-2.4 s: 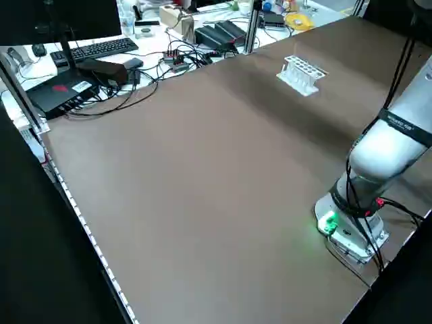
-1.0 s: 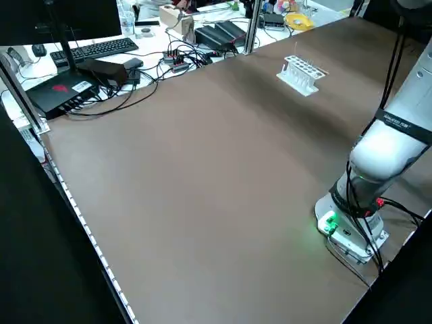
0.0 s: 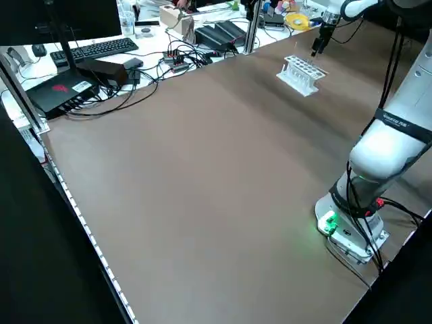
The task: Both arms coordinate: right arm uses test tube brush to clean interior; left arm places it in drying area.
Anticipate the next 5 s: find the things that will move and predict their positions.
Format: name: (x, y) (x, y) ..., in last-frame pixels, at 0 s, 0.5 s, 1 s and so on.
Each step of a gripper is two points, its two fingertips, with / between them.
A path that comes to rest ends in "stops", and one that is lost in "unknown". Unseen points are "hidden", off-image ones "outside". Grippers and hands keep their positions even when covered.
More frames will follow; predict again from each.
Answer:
thin test tube brush: (315, 67) (315, 67) (315, 67) (315, 67) (317, 65) (320, 58) (323, 50) (322, 43) (318, 36) (314, 29) (310, 24)
right gripper: (313, 56)/(320, 53) (312, 59)/(318, 57) (311, 61)/(316, 61) (310, 63)/(315, 65) (312, 62)/(315, 63) (315, 56)/(317, 56) (318, 48)/(320, 49) (318, 41)/(321, 41) (315, 32)/(318, 32) (313, 24)/(315, 24) (311, 17)/(313, 17)

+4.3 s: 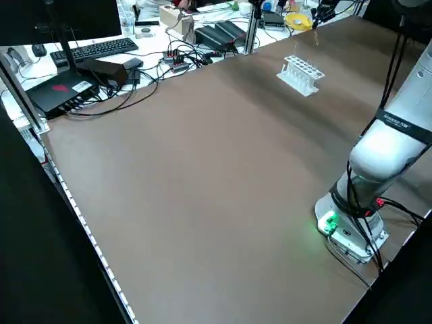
thin test tube brush: (315, 32) (312, 26) (308, 21) (306, 23) (306, 27) (305, 28) (305, 29) (304, 30) (304, 30) (303, 32) (301, 35)
right gripper: (313, 28)/(316, 28) (312, 20)/(314, 21) (310, 13)/(313, 14) (309, 14)/(311, 15) (308, 19)/(310, 19) (308, 19)/(310, 20) (307, 20)/(310, 21) (307, 20)/(310, 21) (307, 20)/(309, 20) (306, 22)/(308, 22) (305, 23)/(307, 24)

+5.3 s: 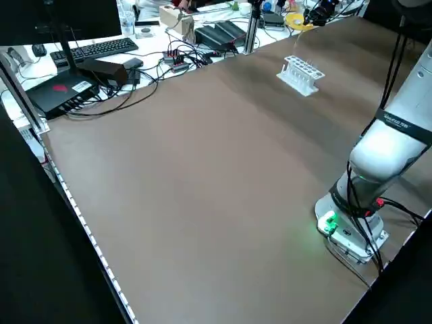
thin test tube brush: (300, 36) (300, 40) (299, 44) (299, 47) (299, 48) (300, 45) (302, 43) (303, 43) hidden hidden hidden
left gripper: (257, 18)/(280, 6) (257, 19)/(281, 7) (258, 22)/(282, 10) (260, 27)/(285, 15) (263, 31)/(288, 19) (269, 32)/(294, 20) (277, 36)/(302, 24) (285, 42)/(308, 32) (287, 46)/(310, 38) (289, 49)/(311, 44) (291, 49)/(309, 47)
right gripper: (304, 24)/(306, 25) (303, 30)/(306, 31) (303, 34)/(305, 34) (302, 37)/(304, 38) (302, 38)/(304, 39) (303, 35)/(305, 36) (304, 33)/(307, 34) (308, 32)/(311, 33) (313, 32)/(316, 33) (318, 32)/(320, 32) (320, 31)/(323, 32)

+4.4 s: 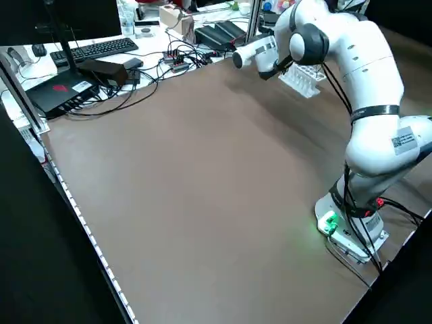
left gripper: (289, 49)/(311, 43) (291, 49)/(310, 47) (292, 49)/(308, 50) (294, 49)/(306, 53) (298, 50)/(302, 52) (298, 49)/(302, 51) (298, 49)/(302, 51) (298, 48)/(302, 50) (300, 37)/(304, 39) (302, 27)/(306, 29) (302, 18)/(306, 20)
right gripper: (317, 32)/(320, 32) (320, 31)/(323, 32) (323, 30)/(325, 31) (326, 30)/(328, 31) (331, 32)/(334, 33) (329, 32)/(332, 32) (330, 33)/(332, 34) (333, 38)/(336, 39) (328, 49)/(331, 50) (324, 60)/(327, 61) (322, 65)/(326, 66)

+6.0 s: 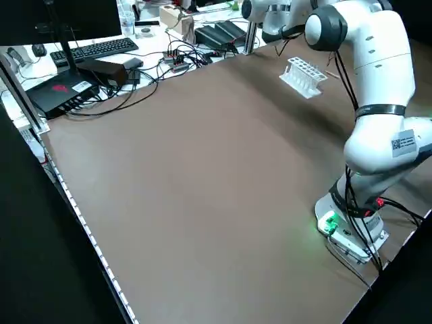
left gripper: (298, 7)/(302, 8) (299, 9)/(299, 8) (298, 13)/(296, 11) (296, 20)/(292, 18) (295, 29)/(291, 27) (293, 39)/(289, 37) (293, 44)/(289, 42) (294, 48)/(290, 46) (294, 50)/(290, 48) stops
right gripper: (327, 57)/(334, 57) (338, 39)/(345, 39) (344, 28)/(352, 28) outside outside outside outside outside outside outside outside

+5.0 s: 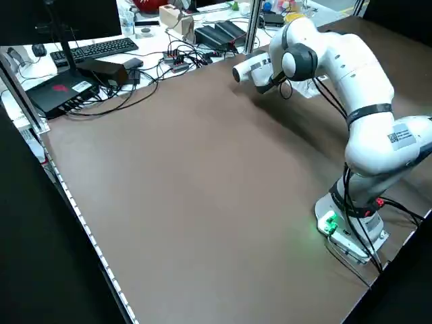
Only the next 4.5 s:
left gripper: (294, 53)/(290, 51) (294, 54)/(290, 52) (295, 55)/(290, 53) (296, 56)/(289, 53) (297, 58)/(288, 54) (298, 58)/(286, 53) (294, 56)/(278, 48) (291, 54)/(270, 44) (283, 50)/(261, 39) (263, 42)/(248, 35)

